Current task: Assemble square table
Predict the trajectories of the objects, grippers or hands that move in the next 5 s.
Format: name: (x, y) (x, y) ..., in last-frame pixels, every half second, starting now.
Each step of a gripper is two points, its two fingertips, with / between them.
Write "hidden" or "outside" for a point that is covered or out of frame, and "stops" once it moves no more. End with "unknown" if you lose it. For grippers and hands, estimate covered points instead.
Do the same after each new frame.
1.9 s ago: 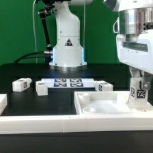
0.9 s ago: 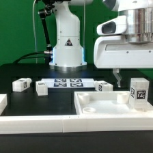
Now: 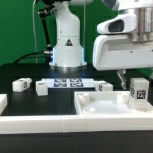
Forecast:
gripper: (128, 88)/(149, 86) (132, 87)/(145, 87) (133, 87)/(144, 88) (135, 86)/(142, 89) (132, 85)/(147, 91) (129, 87)/outside (125, 87)/outside (124, 88)/(151, 86) (131, 88)/(144, 87) (132, 87)/(145, 88) (134, 87)/(143, 89)

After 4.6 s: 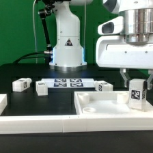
gripper: (133, 87)/(145, 89) (135, 87)/(142, 89) (135, 87)/(141, 90) (128, 87)/(151, 90) (126, 88)/outside (126, 89)/outside (128, 90)/(150, 88) (132, 89)/(145, 89) (132, 88)/(143, 90) (136, 88)/(142, 91) (137, 88)/(143, 92)

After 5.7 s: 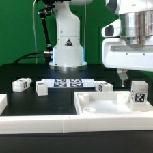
gripper: (129, 87)/outside (126, 88)/outside (125, 89)/outside (130, 89)/(148, 88) (132, 89)/(145, 89) (135, 88)/(145, 90) (136, 88)/(143, 90) (134, 87)/(147, 92) (129, 87)/outside (127, 88)/outside (126, 89)/outside

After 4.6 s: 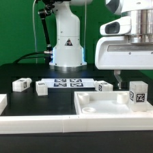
gripper: (126, 89)/outside (126, 90)/outside (134, 89)/(146, 89) (132, 89)/(146, 89) (132, 88)/(143, 90) (132, 87)/(139, 90) (131, 86)/(140, 91) (129, 86)/(152, 91) (126, 87)/outside (124, 89)/outside (126, 89)/(148, 88)

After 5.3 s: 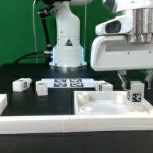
white table leg: (135, 96) (131, 96) (125, 96) stops
white square tabletop: (109, 106) (106, 106) (102, 104) stops
gripper: (130, 89)/(143, 88) (128, 88)/(141, 89) (120, 87)/(132, 89) (114, 84)/(141, 88) (115, 76)/(144, 78) (115, 76)/(144, 79) (109, 74)/(136, 74) (109, 74)/(136, 74) (111, 74)/(133, 74) (110, 73)/(131, 73) (110, 75)/(129, 73)

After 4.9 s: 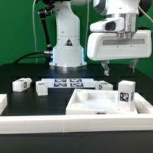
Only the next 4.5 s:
gripper: (111, 75)/(129, 73) (110, 75)/(128, 73) (104, 80)/(121, 78) (104, 80)/(121, 78) (103, 82)/(120, 79) (99, 81)/(117, 80) (98, 81)/(115, 80) (97, 82)/(115, 80) (97, 83)/(114, 80) (96, 82)/(114, 80)

